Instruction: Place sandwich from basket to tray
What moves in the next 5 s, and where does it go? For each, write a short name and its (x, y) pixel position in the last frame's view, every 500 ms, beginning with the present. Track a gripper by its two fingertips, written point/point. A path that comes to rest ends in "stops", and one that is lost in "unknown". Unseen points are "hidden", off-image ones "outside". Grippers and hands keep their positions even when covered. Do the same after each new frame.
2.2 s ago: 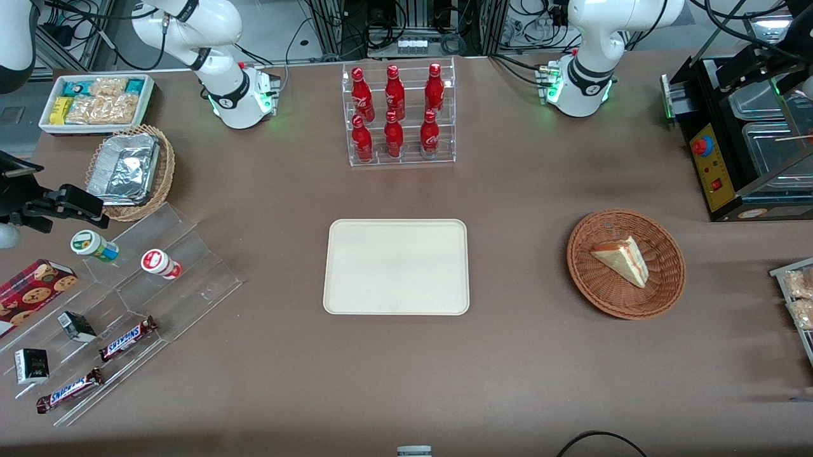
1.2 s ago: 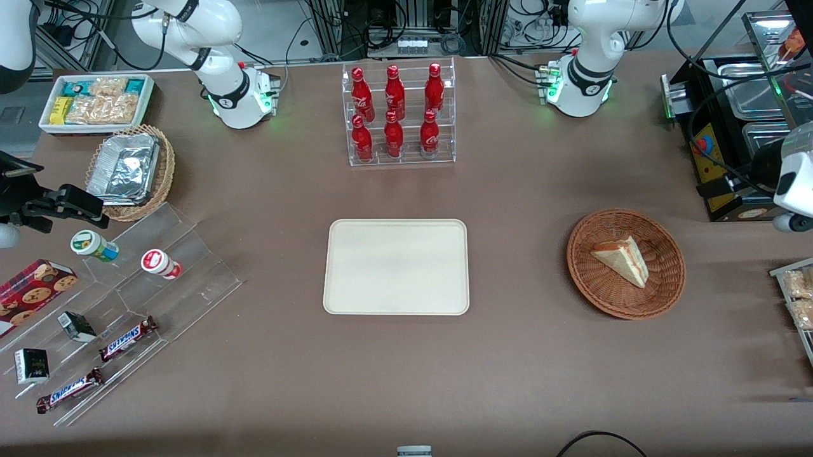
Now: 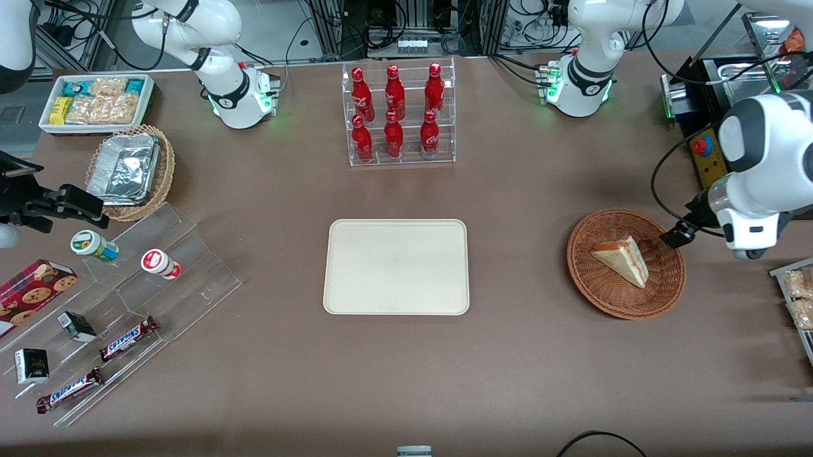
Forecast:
triangular sandwich: (624, 259) (624, 259) (624, 259) (624, 259) (624, 260) (624, 261) (625, 263) (625, 263) (620, 258) (603, 256) (564, 264)
gripper: (665, 238)/(689, 209) (644, 248)/(667, 221) (634, 260)/(656, 234) (626, 265)/(648, 239) (619, 262)/(639, 236) (613, 259)/(633, 234) (612, 256)/(627, 237) (617, 251)/(623, 244) (621, 246)/(627, 239) (603, 237)/(611, 230) (576, 244)/(586, 237)

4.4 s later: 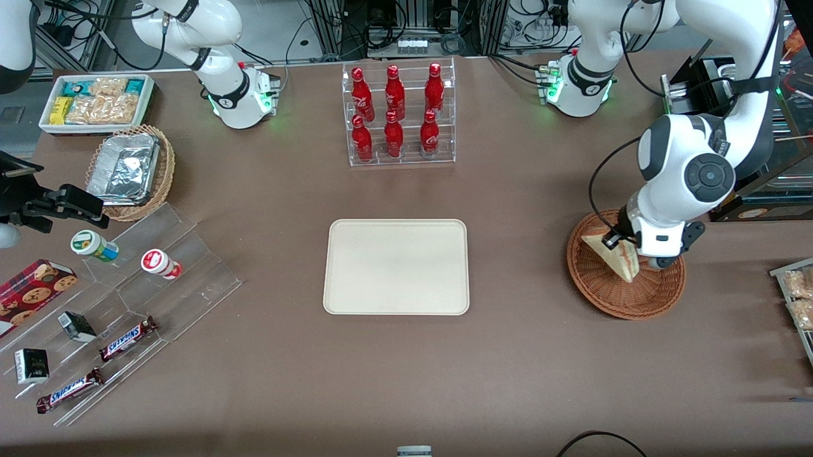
triangular sandwich: (615, 254) (575, 262) (534, 269) (483, 269) (444, 270) (439, 274) (434, 275) stops
gripper: (607, 239)/(615, 232) (588, 241)/(597, 234) (523, 248)/(535, 243) (470, 246)/(482, 243) (437, 240)/(448, 239) (435, 247)/(445, 246) (431, 251)/(441, 250) (424, 254)/(445, 252) (420, 252)/(455, 246) (449, 230)/(488, 215) (517, 212)/(557, 192)

